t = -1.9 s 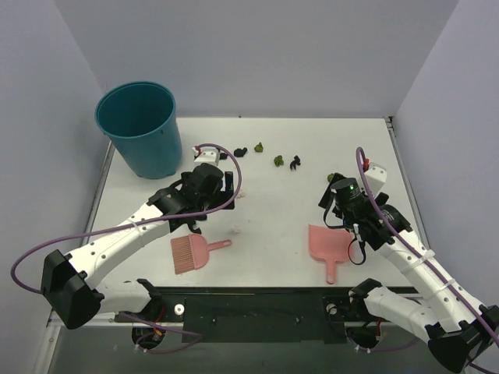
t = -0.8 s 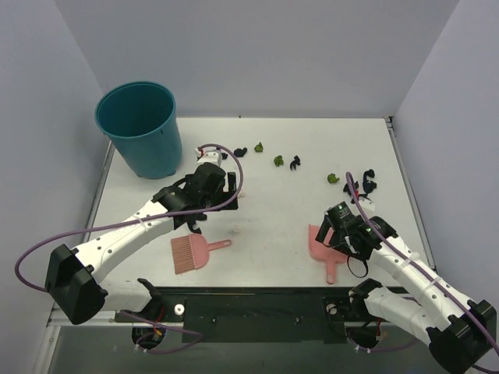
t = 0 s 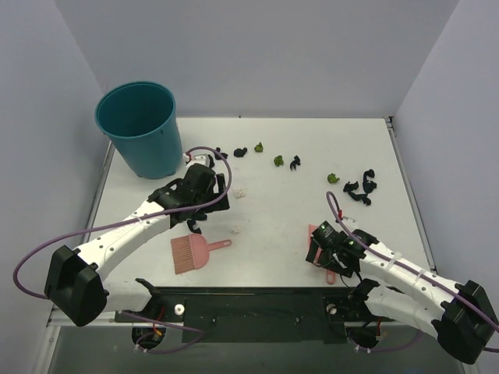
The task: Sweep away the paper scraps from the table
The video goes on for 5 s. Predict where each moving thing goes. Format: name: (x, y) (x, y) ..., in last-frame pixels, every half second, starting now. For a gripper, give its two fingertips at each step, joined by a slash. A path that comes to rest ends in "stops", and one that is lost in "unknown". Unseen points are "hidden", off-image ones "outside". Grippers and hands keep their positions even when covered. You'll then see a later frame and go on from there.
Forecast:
pink dustpan: (331, 249) (306, 234) (282, 218) (267, 214) stops
pink hand brush: (196, 252) (196, 252) (196, 252) (196, 252) (196, 252) (198, 252) (204, 251) stops
robot's left gripper: (201, 206)/(227, 202) (195, 207)/(221, 202) (192, 212)/(217, 205) (191, 214)/(217, 206) (179, 230)/(196, 222) (184, 245)/(198, 239) (195, 241)/(210, 237) (200, 240)/(218, 238) (204, 245)/(222, 235) (214, 259)/(224, 246) (220, 259)/(230, 246)
robot's right gripper: (313, 261)/(334, 270) (316, 257)/(321, 258) (287, 237)/(292, 237) (257, 223)/(273, 225) (270, 207)/(288, 209) (275, 216)/(294, 216) (277, 215)/(296, 215) (276, 215)/(294, 215) (278, 218)/(296, 216) (286, 215)/(305, 214) (290, 217)/(309, 217)

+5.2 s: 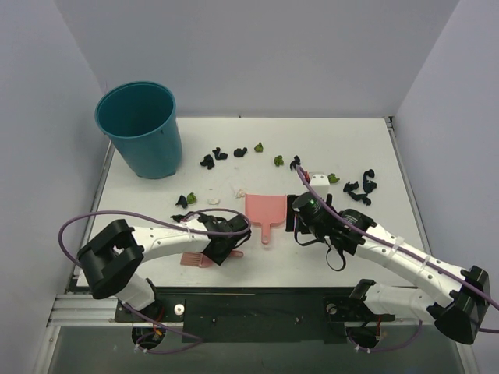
pink hand brush: (207, 250) (209, 246) (210, 243) (212, 244) (221, 236) (224, 225) (226, 222) (231, 220) (238, 218) (244, 214) (253, 197)
large black paper scrap: (195, 217) (196, 212) (198, 207) stops
robot's left gripper: (221, 258)/(229, 248) (223, 256)/(232, 245) (225, 254)/(228, 250) (224, 259)/(228, 255) (234, 250)/(238, 245) (236, 239)/(239, 233) (236, 238)/(240, 233) (239, 238)/(243, 233) (239, 237)/(243, 232) (243, 235)/(247, 231) (231, 224)/(245, 213)
robot's right gripper: (291, 219)/(309, 218) (294, 222)/(312, 222) (293, 224)/(310, 224) (285, 224)/(302, 224) (269, 231)/(281, 232) (258, 231)/(268, 232) (252, 239)/(262, 238) (246, 244)/(255, 242) (241, 242)/(249, 240) (245, 244)/(247, 243) (251, 236)/(252, 236)

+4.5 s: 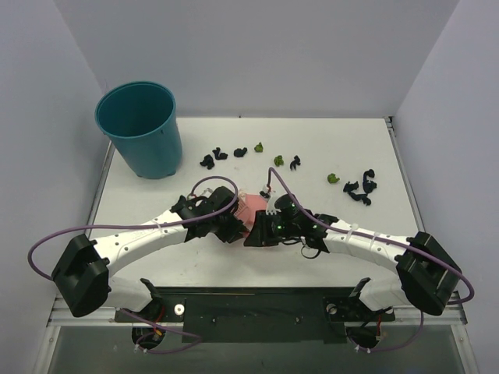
pink hand brush: (244, 214) (253, 197) (260, 181) (255, 174) (248, 169) (245, 169) (239, 169) (233, 170) (234, 173) (245, 176) (289, 185)
robot's left gripper: (243, 235)/(247, 231) (230, 223)/(245, 212) (222, 188)/(233, 178) (238, 186)/(243, 177) (244, 181)/(244, 178) (246, 186)/(246, 185) (240, 179)/(240, 177) (234, 179)/(233, 177) (232, 180)/(232, 178) (232, 193)/(237, 178) (236, 220)/(258, 215)
robot's right gripper: (245, 244)/(247, 244) (252, 236)/(252, 236) (271, 212)/(271, 212) (266, 203)/(266, 203) (261, 201)/(261, 201) (259, 189)/(268, 198) (264, 176)/(268, 185) (258, 175)/(260, 180) (255, 174)/(256, 175) (264, 177)/(264, 177) (315, 180)/(315, 180)

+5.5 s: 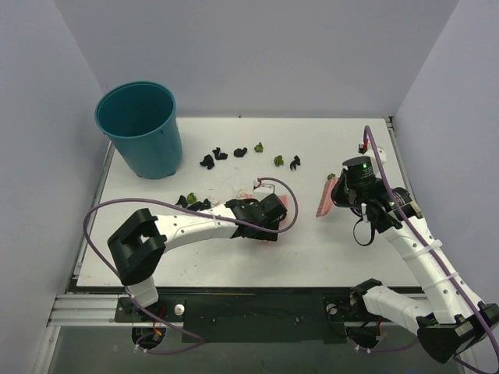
pink dustpan: (266, 215) (266, 215) (266, 215) (266, 215) (266, 215) (268, 214) (232, 196) (189, 181) (161, 175) (158, 182) (179, 199)
pink hand brush: (331, 195) (334, 196) (335, 197) (336, 197) (336, 197) (337, 198) (310, 180) (257, 180) (201, 190) (196, 203) (239, 200)
large black paper scrap: (199, 206) (199, 206) (199, 206) (199, 206) (199, 206) (199, 206) hidden hidden (199, 206) (207, 207) (244, 208)
narrow black paper scrap: hidden hidden hidden (184, 220) (184, 220) (184, 220) hidden hidden (184, 220) (192, 220) (229, 221)
robot's left gripper: (249, 231)/(272, 234) (255, 236)/(274, 242) (257, 236)/(272, 240) (256, 235)/(270, 239) (258, 231)/(271, 236) (259, 232)/(267, 234) (239, 219)/(248, 220) (171, 201)/(180, 198) (156, 199)/(166, 196) (157, 207)/(167, 204) (175, 218)/(184, 217)
robot's right gripper: (337, 191)/(338, 191) (340, 192)/(341, 193) (341, 193)/(341, 193) (341, 193)/(342, 194) (341, 194)/(342, 194) (341, 194)/(342, 194) (320, 175)/(320, 175) (256, 167)/(256, 167) (206, 182)/(206, 182) (204, 197)/(204, 198) (256, 199)/(257, 199)

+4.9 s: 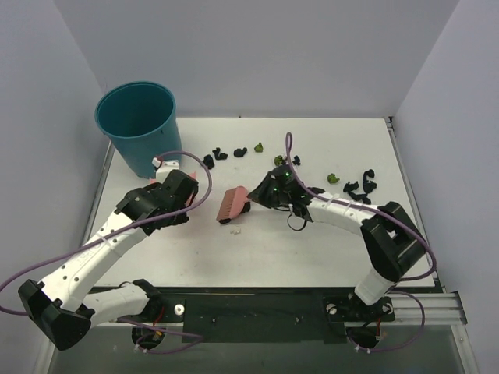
pink dustpan: (173, 195) (202, 216) (214, 245) (223, 258) (237, 249) (240, 237) (242, 231) (242, 228) (243, 225) (245, 218) (241, 193)
pink hand brush: (236, 203) (249, 190) (280, 171) (274, 175) (264, 181) (257, 194) (255, 205) (256, 199) (256, 188) (291, 160) (315, 176)
large black paper scrap: (241, 208) (255, 210) (255, 210) (256, 209) (257, 208) (255, 214) (256, 221) (258, 222) (260, 218) (262, 212) (255, 185)
narrow black paper scrap: (225, 220) (245, 224) (245, 224) (245, 223) (246, 221) hidden hidden hidden hidden hidden hidden
green paper scrap: hidden hidden (249, 196) (249, 196) (249, 196) (238, 204) (229, 208) (231, 207) (236, 204) (238, 196) hidden
robot's left gripper: (170, 215)/(180, 214) (186, 233)/(196, 234) (192, 263)/(200, 266) (199, 275)/(207, 278) (216, 267)/(224, 270) (221, 257)/(229, 259) (225, 252)/(233, 254) (227, 248)/(235, 250) (231, 245)/(239, 248) (231, 243)/(239, 246) (230, 220)/(239, 222)
robot's right gripper: (249, 197)/(250, 197) (262, 183)/(262, 184) (289, 160)/(289, 160) (277, 159)/(278, 159) (264, 167)/(264, 167) (256, 181)/(256, 181) (255, 193)/(255, 193) (259, 185)/(260, 185) (261, 177)/(262, 177) (291, 148)/(292, 148) (325, 171)/(325, 172)

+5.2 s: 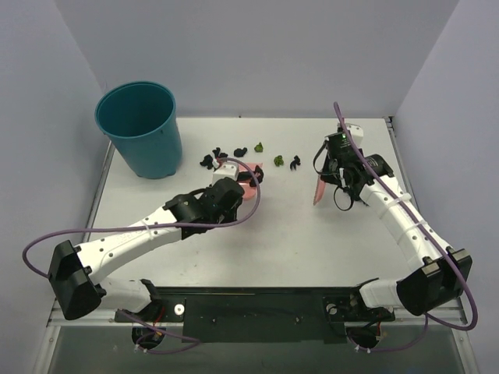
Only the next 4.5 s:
pink dustpan: (239, 183) (222, 144) (204, 114) (179, 91) (163, 77) (158, 73) (153, 71) (172, 80) (240, 129) (244, 179)
pink hand brush: (323, 184) (320, 186) (319, 187) (317, 189) (315, 190) (312, 189) (312, 185) (318, 179) hidden hidden
large black paper scrap: (252, 175) (234, 134) (213, 104) (182, 82) (159, 79) (155, 89) hidden hidden hidden hidden
narrow black paper scrap: hidden (214, 125) (200, 109) (173, 93) (157, 87) hidden hidden hidden hidden hidden
small white paper scrap: hidden hidden (187, 93) (168, 84) (152, 78) (153, 81) hidden hidden hidden hidden
robot's left gripper: (226, 210)/(235, 211) (215, 173)/(225, 172) (203, 142)/(211, 140) (179, 123)/(186, 119) (173, 108)/(176, 101) (172, 101)/(171, 94) (165, 96)/(162, 89) (170, 99)/(168, 91) (237, 155)/(242, 151) (230, 208)/(237, 208)
robot's right gripper: (327, 175)/(327, 175) (325, 177)/(326, 178) (323, 180)/(324, 180) (323, 181)/(323, 181) (320, 183)/(320, 183) (317, 182)/(317, 182) (311, 180)/(312, 180) (328, 170)/(328, 170) (383, 165)/(384, 165) (377, 160)/(378, 160)

